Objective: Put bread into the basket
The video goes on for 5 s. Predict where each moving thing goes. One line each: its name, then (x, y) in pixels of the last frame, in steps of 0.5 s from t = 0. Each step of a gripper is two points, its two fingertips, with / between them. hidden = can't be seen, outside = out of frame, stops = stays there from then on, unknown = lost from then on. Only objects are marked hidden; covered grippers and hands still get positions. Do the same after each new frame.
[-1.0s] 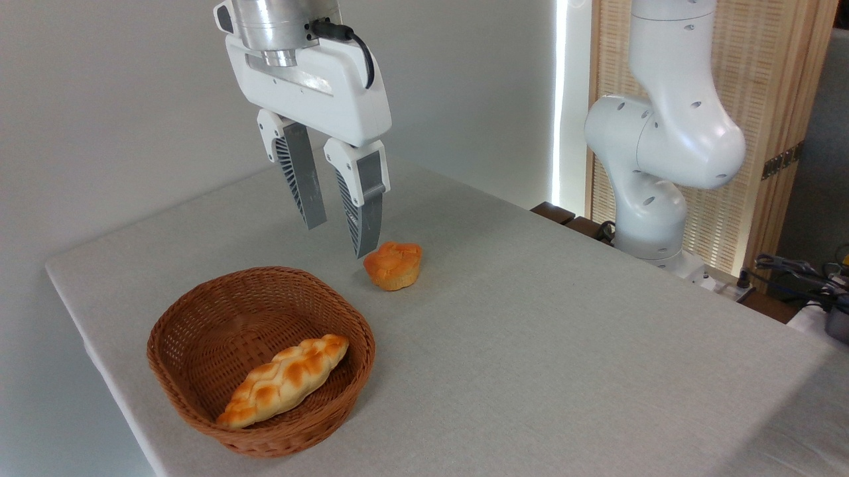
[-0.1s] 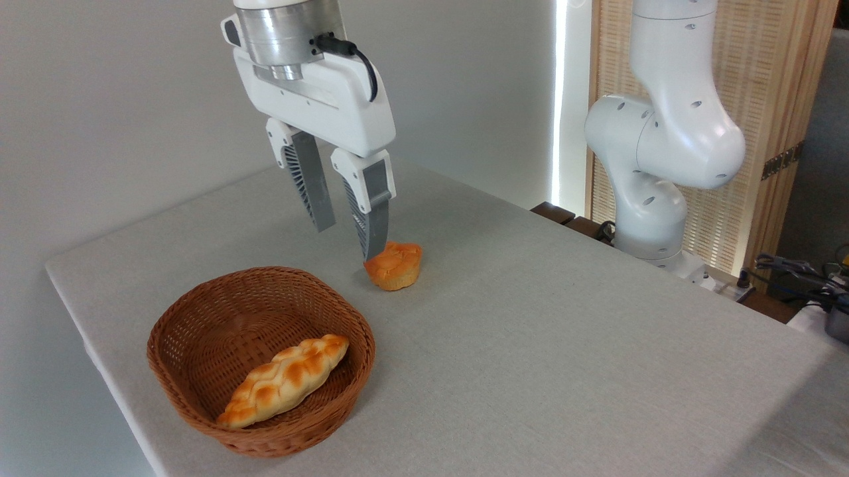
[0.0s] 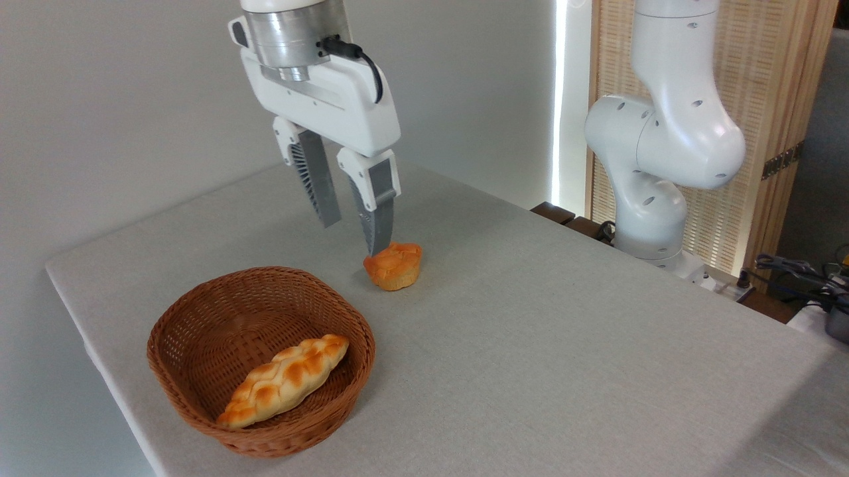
small round orange bread bun: (393, 266) (393, 266) (393, 266) (393, 266) (394, 265) (395, 267) (388, 260) (335, 253) (290, 273) (268, 308) (247, 343)
white robot gripper with grey fingers: (333, 223)/(378, 253) (361, 212)/(391, 241) (386, 241)/(410, 267) (388, 247)/(411, 272) (390, 252)/(411, 276) (395, 258)/(407, 273) (389, 252)/(397, 261) (336, 243)/(344, 253) (289, 249)/(301, 266) (265, 262)/(280, 290) (240, 276)/(260, 314)

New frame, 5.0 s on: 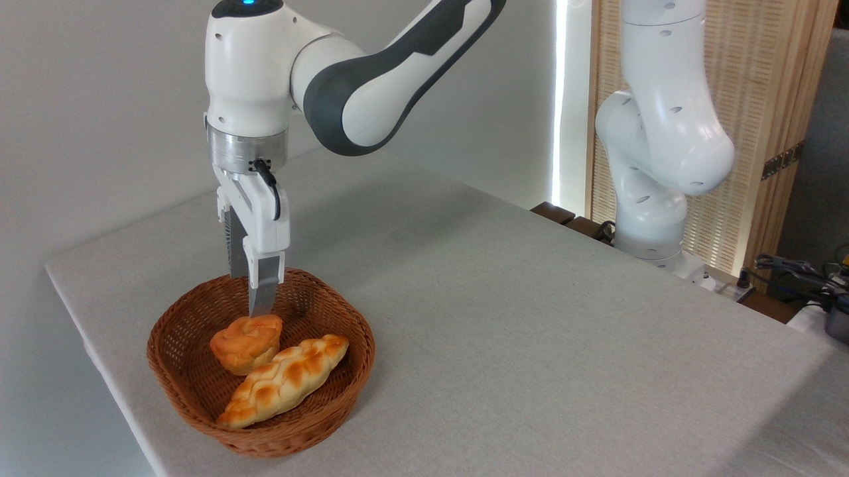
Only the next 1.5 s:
white robot gripper with grey fingers: (240, 276)/(260, 314) (265, 254)/(293, 289) (291, 231)/(325, 265) (316, 209)/(358, 240)

